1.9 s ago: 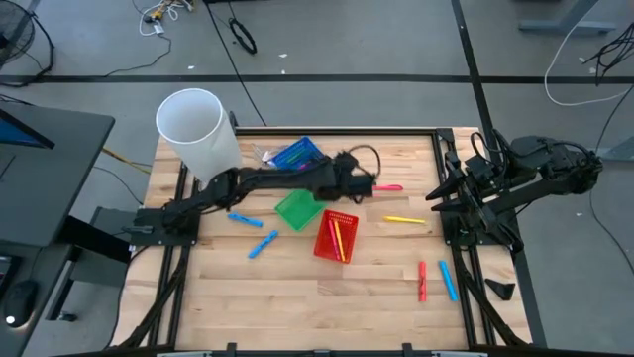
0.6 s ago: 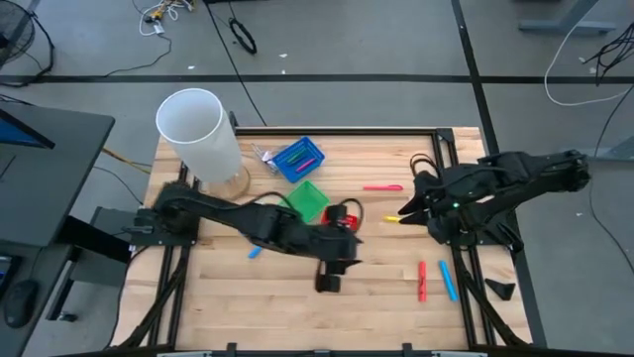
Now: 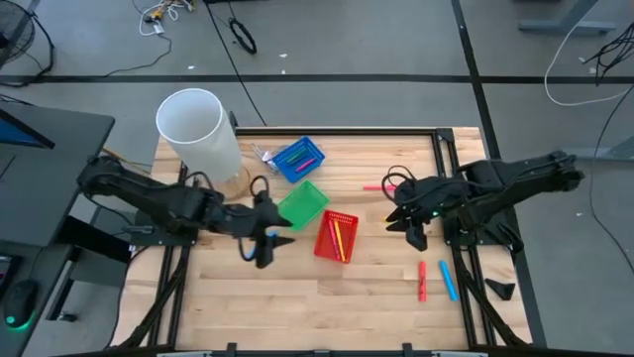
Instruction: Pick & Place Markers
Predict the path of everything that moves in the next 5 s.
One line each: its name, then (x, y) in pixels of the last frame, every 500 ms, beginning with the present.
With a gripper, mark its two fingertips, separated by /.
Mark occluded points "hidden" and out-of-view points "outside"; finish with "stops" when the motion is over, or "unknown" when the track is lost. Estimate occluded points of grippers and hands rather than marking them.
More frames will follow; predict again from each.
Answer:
blue marker: (263, 244) (263, 244) (263, 244) (263, 244) (263, 244) (264, 244) (266, 247) (270, 251) (274, 243) (280, 220) (288, 203)
robot's left gripper: (294, 227)/(296, 241) (243, 228)/(249, 239) (242, 240)/(249, 248) (257, 237)/(265, 244) (263, 240)/(270, 247) (264, 242)/(271, 250) (266, 248)/(269, 251) (275, 248)/(278, 251) (276, 243)/(280, 245) (282, 218)/(285, 220) (290, 198)/(293, 199)
robot's right gripper: (387, 229)/(387, 221) (372, 233)/(372, 225) (367, 234)/(368, 226) (370, 238)/(369, 230) (369, 239)/(369, 231) (369, 239)/(368, 232) (368, 239)/(367, 231) (368, 239)/(367, 231) (373, 244)/(371, 236) (394, 233)/(390, 224) (400, 230)/(396, 221)

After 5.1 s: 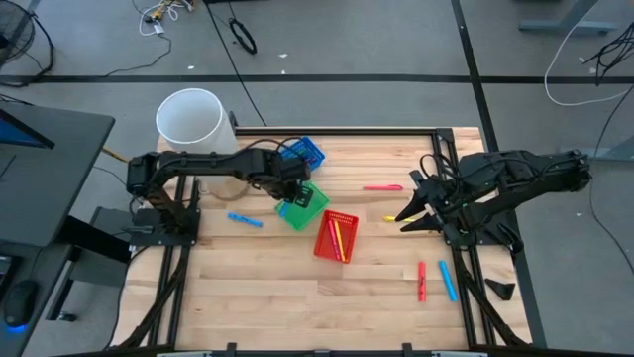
robot's left gripper: (290, 196)/(294, 198) (296, 194)/(299, 197) (297, 197)/(300, 200) (294, 197)/(303, 207) (296, 199)/(303, 211) (284, 198)/(284, 212) (283, 212)/(281, 226) (277, 214)/(274, 229) (255, 216)/(251, 230) (252, 214)/(247, 227) (248, 221)/(243, 233)

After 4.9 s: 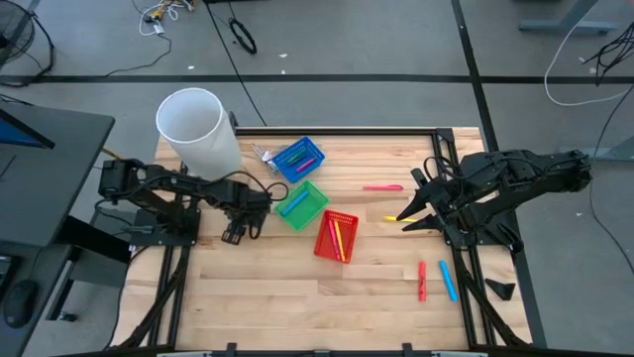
blue marker: hidden (244, 234) (253, 229) (267, 221) (274, 217) (298, 204) (296, 203) (297, 205) (301, 208) stops
robot's left gripper: (247, 218)/(243, 230) (246, 230)/(245, 235) (255, 228)/(255, 232) (272, 216)/(274, 219) (274, 214)/(277, 217) (299, 202)/(302, 204) (297, 201)/(299, 203) (300, 205)/(303, 208) (298, 204)/(306, 212) (300, 200)/(308, 211) (305, 210)/(307, 225)

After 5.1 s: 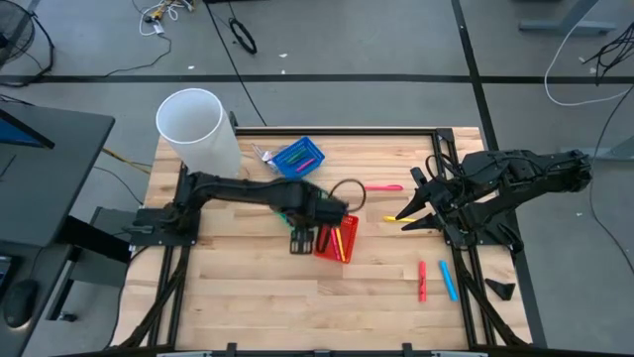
robot's left gripper: (306, 216)/(306, 232) (301, 232)/(297, 248) (303, 236)/(301, 252) (303, 239)/(302, 256) (312, 242)/(310, 259) (299, 235)/(299, 252) (286, 234)/(286, 251) (282, 233)/(280, 249) stops
robot's right gripper: (401, 229)/(396, 220) (401, 229)/(396, 220) (401, 229)/(395, 219) (401, 229)/(395, 218) (399, 227)/(395, 219) (404, 237)/(401, 231) (415, 252)/(420, 250) (431, 260)/(440, 260) (426, 268)/(435, 268) (416, 281)/(428, 281) (412, 284)/(427, 284)

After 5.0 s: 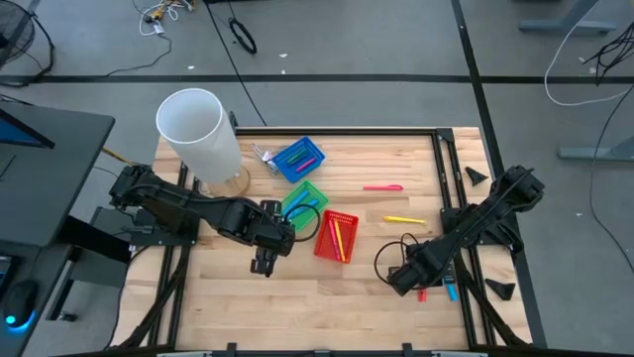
red marker: (422, 281) (413, 281) (412, 279) (412, 263) (397, 241) (371, 227) (356, 216) (354, 210) stops
robot's left gripper: (281, 233)/(279, 249) (281, 229)/(279, 246) (282, 227)/(280, 243) (282, 228)/(281, 244) (282, 228)/(284, 244) (307, 233)/(311, 248) (339, 211)/(342, 229) (348, 201)/(352, 218) (355, 199)/(357, 212) (359, 208)/(359, 214) (360, 210)/(360, 214)
robot's right gripper: (412, 284)/(427, 284) (403, 287)/(416, 286) (410, 287)/(412, 287) (413, 272)/(415, 272) (402, 247)/(404, 245) (370, 238)/(371, 235) (351, 221)/(351, 218) stops

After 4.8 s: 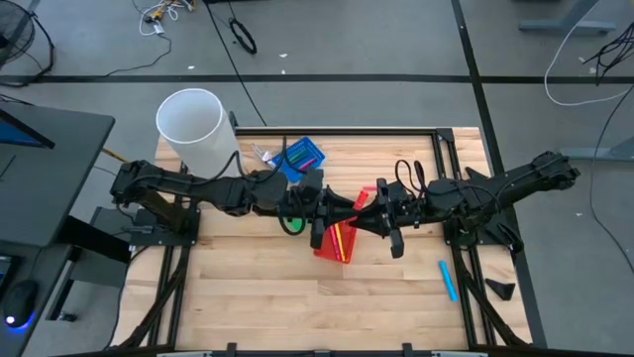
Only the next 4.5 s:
red marker: (356, 208) (356, 212) (335, 200) (306, 198) (301, 201) (299, 202) (304, 205) (310, 212) stops
robot's left gripper: (359, 209)/(360, 214) (360, 211)/(360, 216) (340, 199)/(341, 204) (308, 196)/(311, 200) (300, 194)/(303, 197) (302, 193)/(305, 196) (303, 198)/(306, 201) (302, 198)/(308, 205) (309, 194)/(317, 202) (304, 208)/(311, 219)
robot's right gripper: (348, 220)/(347, 216) (348, 221)/(347, 212) (351, 231)/(350, 223) (353, 234)/(352, 226) (355, 240)/(353, 231) (360, 253)/(357, 243) (362, 257)/(359, 248) (362, 257)/(359, 247) (362, 257)/(359, 247) (357, 245)/(355, 236)

